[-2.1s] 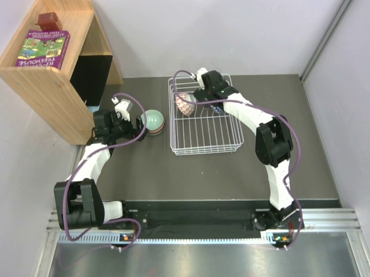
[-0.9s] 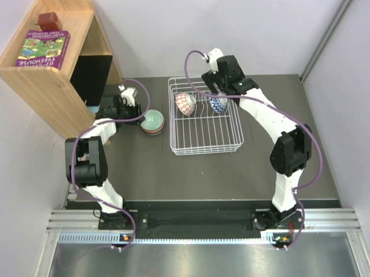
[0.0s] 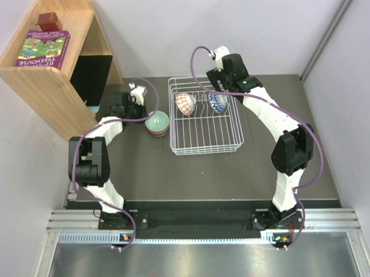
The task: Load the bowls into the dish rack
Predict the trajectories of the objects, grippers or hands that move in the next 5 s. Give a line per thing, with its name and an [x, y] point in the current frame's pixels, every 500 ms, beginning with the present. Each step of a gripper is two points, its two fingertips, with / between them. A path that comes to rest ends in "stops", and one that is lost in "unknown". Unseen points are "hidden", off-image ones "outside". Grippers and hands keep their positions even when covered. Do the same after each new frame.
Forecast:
pale green bowl: [157, 122] [156, 117] [158, 113] [176, 119] [183, 120] stops
robot's left gripper: [148, 116]/[148, 117] [147, 110]/[147, 110] [151, 105]/[151, 106] [173, 108]/[173, 108] [177, 108]/[177, 108] [177, 108]/[177, 108] [178, 108]/[178, 108] stops
robot's right gripper: [219, 84]/[238, 74] [218, 86]/[237, 76] [203, 93]/[218, 86] [189, 105]/[195, 104] [189, 111]/[192, 112] [188, 116]/[192, 118] [185, 121]/[187, 123] [188, 121]/[187, 124] [192, 118]/[190, 121] stops

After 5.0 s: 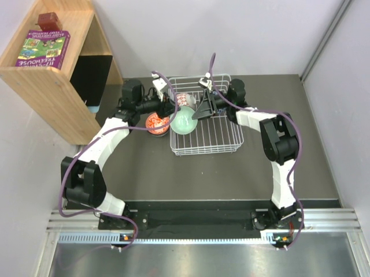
pale green bowl: [184, 121] [183, 122] [184, 121] [191, 112] [203, 106] [210, 110] hidden hidden hidden hidden hidden
robot's left gripper: [179, 106]/[181, 108] [178, 103]/[183, 109] [166, 94]/[177, 104] [135, 99]/[149, 102] [130, 107]/[145, 110] [129, 115]/[144, 118] [129, 120]/[144, 123] stops
robot's right gripper: [191, 118]/[189, 120] [190, 118]/[188, 120] [190, 119]/[190, 121] [196, 109]/[199, 109] [206, 106]/[216, 101] [205, 116]/[213, 105] [208, 122]/[214, 109] [213, 125]/[218, 112] [217, 126]/[220, 114] [218, 127]/[222, 114] [218, 134]/[222, 116]

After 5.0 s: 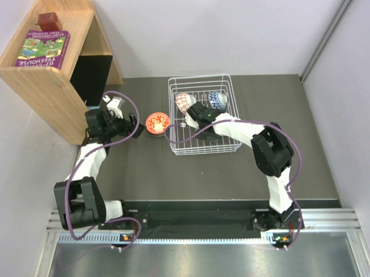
orange floral bowl: [157, 124] [157, 124] [157, 124] [157, 124] [157, 124] [157, 124] [158, 124] [159, 123] [158, 122] [153, 118] [153, 112]
robot's left gripper: [131, 123]/[145, 126] [131, 123]/[146, 126] [140, 121]/[152, 123] [149, 118]/[155, 120] [146, 116]/[157, 120] [147, 117]/[155, 120] [149, 118]/[152, 119] [151, 117]/[151, 117] [150, 115]/[150, 115] [143, 110]/[143, 110] [141, 103]/[141, 103]
robot's right gripper: [218, 135]/[222, 116] [213, 132]/[217, 113] [207, 112]/[217, 94] [212, 107]/[225, 89] [212, 105]/[225, 88] [212, 105]/[225, 88] [212, 104]/[225, 87] [212, 103]/[226, 86] [213, 103]/[226, 86] [212, 104]/[225, 86] [207, 98]/[224, 84]

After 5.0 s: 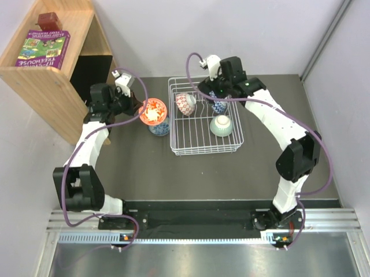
orange floral bowl: [153, 112] [168, 115] [177, 121] [183, 125] [183, 125] [183, 124] [183, 124] [184, 124] [184, 125] [183, 124] [186, 121]
robot's left gripper: [142, 103]/[142, 103] [161, 104]/[161, 104] [175, 112]/[175, 112] [178, 113]/[178, 113] [179, 112]/[179, 112] [179, 111]/[179, 111] [179, 111]/[179, 111] [180, 112]/[180, 112] [180, 111]/[180, 112] [177, 105]/[184, 117] [157, 95]/[167, 102]
robot's right gripper: [206, 99]/[222, 86] [193, 110]/[203, 103] [192, 114]/[198, 111] [191, 118]/[194, 118] [190, 124]/[191, 124] [190, 126]/[189, 128] [192, 126]/[189, 128] [191, 126]/[189, 128] [192, 126]/[190, 128] [191, 125]/[190, 127] [191, 122]/[193, 123]

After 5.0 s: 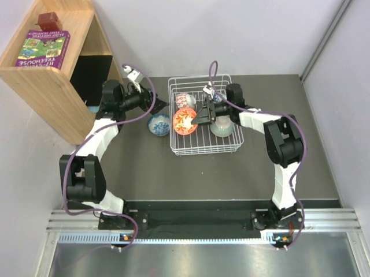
orange floral bowl: [186, 121] [194, 111] [193, 119] hidden hidden hidden [198, 127] stops
robot's left gripper: [158, 95]/[169, 102] [141, 103]/[153, 108] [139, 111]/[152, 116] [141, 119]/[153, 123] [142, 121]/[154, 125] [142, 121]/[154, 125] [143, 122]/[154, 126] [143, 122]/[154, 126] [143, 122]/[154, 126] [143, 122]/[154, 126] [143, 126]/[154, 129]
robot's right gripper: [191, 122]/[193, 124] [197, 116]/[203, 113] [192, 130]/[200, 119] [197, 126]/[203, 113] [199, 129]/[203, 116] [201, 130]/[203, 117] [199, 133]/[200, 118] [199, 138]/[200, 120] [195, 136]/[197, 117] [194, 134]/[196, 115] [195, 126]/[198, 108]

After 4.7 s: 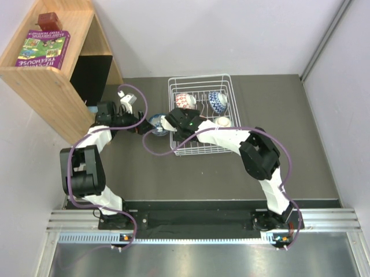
blue floral bowl: [159, 125] [159, 125] [159, 125] [160, 125] [160, 130] [159, 130] [158, 123] [158, 127] [159, 126] [162, 124] [169, 126]
robot's left gripper: [143, 123]/[154, 127] [143, 129]/[154, 132] [144, 129]/[154, 132] [150, 126]/[158, 128] [155, 127]/[155, 127] [153, 126]/[153, 126] [154, 120]/[154, 120] [154, 122]/[154, 122] [155, 121]/[155, 121] [159, 118]/[159, 118] [168, 119]/[168, 119]
robot's right gripper: [194, 132]/[196, 113] [195, 122]/[199, 104] [192, 116]/[199, 98] [194, 107]/[205, 90] [208, 96]/[223, 81] [209, 118]/[219, 100] [224, 127]/[232, 109] [226, 120]/[234, 102] [217, 117]/[227, 99] [188, 119]/[195, 107] [181, 124]/[184, 120]

